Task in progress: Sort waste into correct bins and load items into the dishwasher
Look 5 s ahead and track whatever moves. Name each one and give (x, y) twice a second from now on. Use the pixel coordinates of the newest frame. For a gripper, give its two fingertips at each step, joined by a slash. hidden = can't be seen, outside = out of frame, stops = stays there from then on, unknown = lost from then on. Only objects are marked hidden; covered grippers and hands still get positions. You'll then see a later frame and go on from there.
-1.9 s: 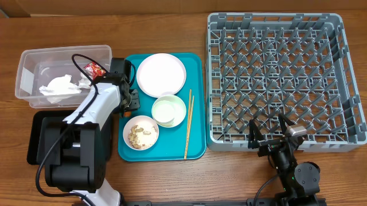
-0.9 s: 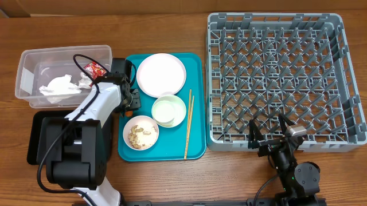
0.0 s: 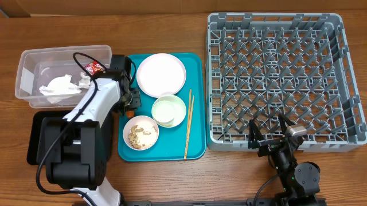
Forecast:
orange carrot: (129, 100) (127, 92) (101, 106) (84, 117) (72, 126) (80, 127) stops
robot's left gripper: (127, 107)/(132, 106) (126, 98)/(131, 97) (102, 112)/(108, 109) (76, 119)/(80, 115) (74, 134)/(77, 129) (79, 138)/(85, 117) (75, 128)/(85, 109) (116, 117)/(125, 109) (144, 126)/(157, 124) (141, 127)/(166, 126) (145, 131)/(162, 131)

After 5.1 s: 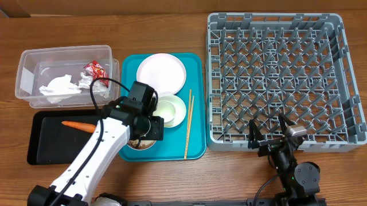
pink bowl: (140, 133) (140, 133) (140, 133) (140, 133) (139, 133) (137, 133) (136, 132) (134, 129) (125, 122) (110, 121) (100, 120)
rice and peanut scraps: (142, 136) (142, 136) (142, 136) (142, 136) hidden hidden hidden (138, 134) hidden (111, 125) (100, 125)
robot's left gripper: (145, 133)/(161, 133) (148, 135)/(161, 135) (150, 134)/(163, 135) (151, 134)/(162, 135) (151, 136)/(161, 136) (155, 136)/(157, 136) (153, 136)/(153, 136) (152, 130)/(152, 130) (143, 121)/(143, 121) (126, 120)/(126, 120) (114, 114)/(114, 114)

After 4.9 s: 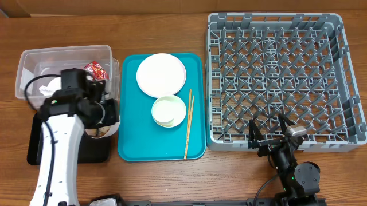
pink bowl: (102, 120) (96, 118) (90, 122) (83, 123) (75, 123) (71, 122) (70, 119) (70, 117) (73, 116) stops
rice and peanut scraps: (102, 125) (95, 125) (88, 131) (83, 137) (79, 143) (76, 147) (77, 146) (79, 146) stops
robot's left gripper: (117, 116)/(117, 116) (106, 112)/(107, 112) (96, 118)/(96, 118) (79, 120)/(79, 120) (72, 119)/(72, 119) (75, 120)/(75, 120) (74, 119)/(74, 119) (77, 118)/(77, 118) stops

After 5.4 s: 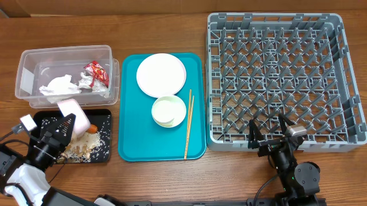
orange carrot: (80, 127) (80, 127) (80, 127) (80, 127) (80, 127) (81, 120) stops
pink bowl: (74, 117) (73, 123) (72, 130) (72, 137) (72, 136) (77, 133) stops
robot's left gripper: (73, 115)/(73, 115) (73, 121)/(73, 121) (68, 128)/(68, 127) (76, 126)/(77, 124) (74, 129)/(77, 125) (88, 128)/(89, 125) (84, 125)/(87, 121) (89, 122)/(95, 116) (87, 124)/(94, 119) (88, 124)/(93, 120) (92, 126)/(94, 123)

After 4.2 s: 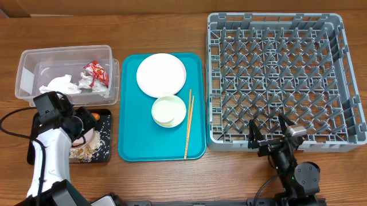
pink bowl: (78, 132) (77, 133) (77, 134) (74, 133) (65, 126) (56, 119) (56, 116) (63, 114) (70, 112) (98, 79) (126, 65)
robot's left gripper: (86, 124)/(93, 118) (88, 124)/(93, 120) (91, 124)/(91, 124) (89, 118)/(89, 118) (66, 117)/(66, 117) (52, 114)/(52, 114) (53, 115)/(53, 115) (56, 113)/(56, 113) (68, 110)/(68, 110) (96, 77)/(96, 77) (158, 57)/(160, 57)

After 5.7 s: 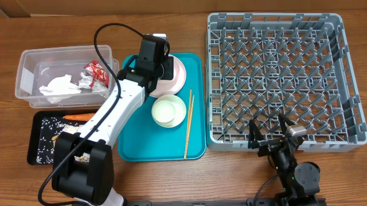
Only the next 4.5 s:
white cup: (165, 112) (165, 112) (165, 112) (165, 112) (167, 111) (167, 105) (157, 82) (163, 81) (168, 81) (184, 88)
robot's left gripper: (157, 63)/(170, 63) (142, 92)/(170, 92) (141, 111)/(167, 111) (149, 109)/(164, 108) (157, 110)/(157, 110) (158, 101)/(158, 101) (143, 83)/(143, 83) (153, 80)/(153, 80) (155, 80)/(155, 80) (176, 88)/(176, 88)
robot's right gripper: (251, 121)/(279, 114) (251, 121)/(279, 114) (251, 121)/(279, 114) (251, 121)/(279, 114) (251, 121)/(279, 114) (251, 121)/(279, 114) (251, 121)/(279, 114) (248, 122)/(275, 114) (233, 138)/(251, 121) (225, 120)/(241, 109)

